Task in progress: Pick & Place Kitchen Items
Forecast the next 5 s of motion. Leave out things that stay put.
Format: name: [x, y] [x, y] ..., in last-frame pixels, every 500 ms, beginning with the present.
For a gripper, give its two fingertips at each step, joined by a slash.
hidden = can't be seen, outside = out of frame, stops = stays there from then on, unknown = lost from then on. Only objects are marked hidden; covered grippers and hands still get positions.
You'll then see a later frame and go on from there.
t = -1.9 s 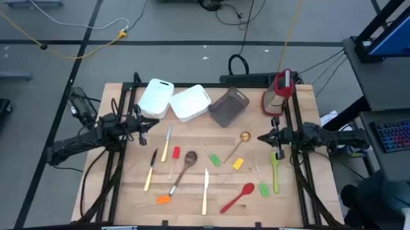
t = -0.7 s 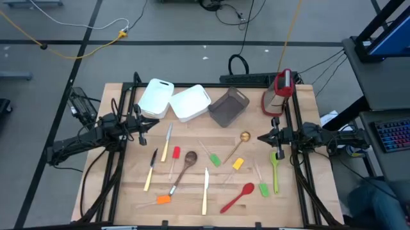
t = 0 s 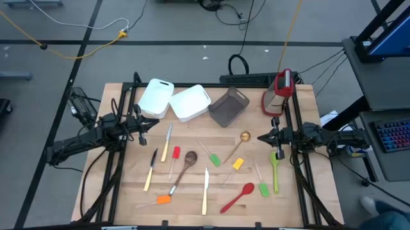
robot's left gripper: [159, 120]/[160, 121] [159, 120]/[160, 121] [159, 120]/[160, 121] [159, 120]/[160, 121] [159, 120]/[160, 121] [159, 120]/[160, 121] [159, 120]/[160, 121] [159, 120]/[160, 121] [159, 118]/[159, 119] [156, 113]/[156, 115] [155, 112]/[156, 113]

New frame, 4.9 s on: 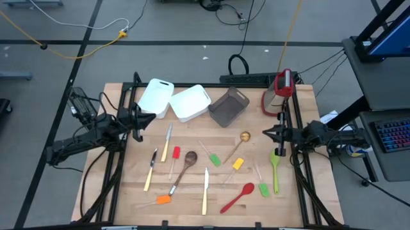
cream-handled knife: [151, 171] [151, 171] [151, 171] [151, 171] [151, 171] [151, 171] [152, 171] [153, 170] [153, 164] [155, 148] [157, 126]
robot's left gripper: [156, 115]/[156, 116] [151, 100]/[152, 105] [159, 94]/[162, 98] [151, 119]/[155, 121] [149, 141]/[153, 143] [142, 166]/[147, 168] [144, 174]/[149, 176] [148, 171]/[152, 173] [151, 168]/[152, 168] [151, 151]/[152, 151] [158, 129]/[159, 130]
robot's right gripper: [262, 132]/[262, 132] [258, 131]/[259, 124] [254, 126]/[256, 119] [254, 121]/[257, 115] stops

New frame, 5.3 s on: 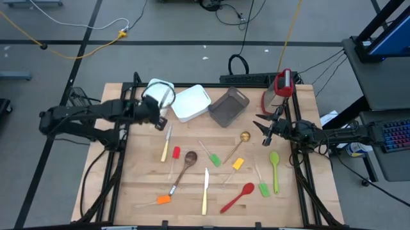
cream-handled knife: [160, 111] [157, 107] [154, 102] [152, 100] stops
robot's left gripper: [159, 112]/[160, 113] [159, 94]/[160, 95] [150, 96]/[151, 97] [146, 98]/[147, 98] [149, 107]/[150, 108] [147, 105]/[149, 107] [146, 102]/[149, 104] [152, 105]/[154, 107] [157, 120]/[160, 122] [163, 141]/[165, 142] [166, 141]/[168, 142]

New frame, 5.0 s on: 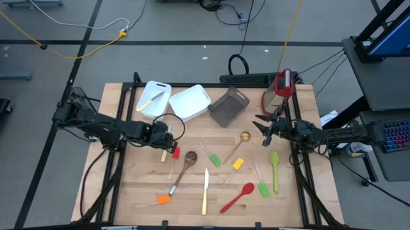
cream-handled knife: [167, 143] [167, 143] [167, 143] [167, 143] [167, 143] [165, 142] [161, 141] [160, 138] [158, 124] [154, 103] [152, 103]
robot's left gripper: [166, 141]/[168, 142] [165, 144]/[167, 146] [163, 146]/[166, 149] [163, 144]/[167, 147] [163, 144]/[169, 147] [163, 142]/[166, 144] [158, 141]/[159, 142] [161, 139]/[162, 140] [155, 124]/[156, 125] [150, 109]/[152, 109] [152, 105]/[153, 105]

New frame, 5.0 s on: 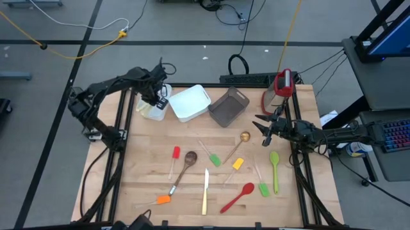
robot's left gripper: [152, 105]/[153, 105] [147, 101]/[150, 103] [146, 102]/[148, 104] [154, 107]/[157, 109] [161, 122]/[164, 124] [172, 134]/[175, 135] [173, 135]/[175, 137] [183, 135]/[186, 137] [198, 164]/[200, 166] [206, 182]/[209, 185] [206, 190]/[209, 192]
robot's right gripper: [253, 122]/[255, 117] [252, 123]/[255, 117] [253, 122]/[255, 117] [254, 121]/[256, 115] [254, 121]/[256, 116] [247, 131]/[247, 125] [228, 149]/[226, 142] [224, 149]/[223, 143] [224, 149]/[223, 143] [225, 150]/[223, 144] [226, 157]/[224, 151]

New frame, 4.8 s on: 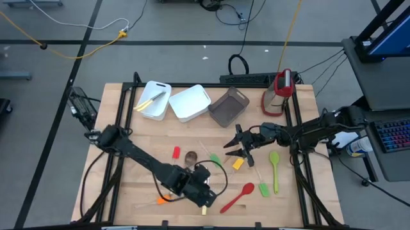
cream-handled knife: [205, 191] [203, 190] [201, 188] [199, 187] [198, 179] [197, 171] [182, 135] [177, 129] [174, 128] [171, 127] [168, 125]
robot's left gripper: [208, 186]/[210, 188] [207, 193]/[210, 195] [198, 188]/[201, 191] [194, 182]/[196, 185] [195, 181]/[196, 181] [191, 172]/[192, 173] [175, 136]/[175, 136] [172, 129]/[173, 130] [169, 133]/[169, 133] [171, 131]/[171, 133] [170, 124]/[171, 131]
robot's right gripper: [225, 153]/[224, 147] [227, 159]/[225, 153] [227, 159]/[225, 153] [227, 159]/[225, 153] [227, 159]/[225, 153] [227, 159]/[225, 153] [225, 155]/[224, 149] [226, 156]/[224, 150] [229, 167]/[226, 159] [227, 161]/[225, 152] [227, 161]/[225, 152]

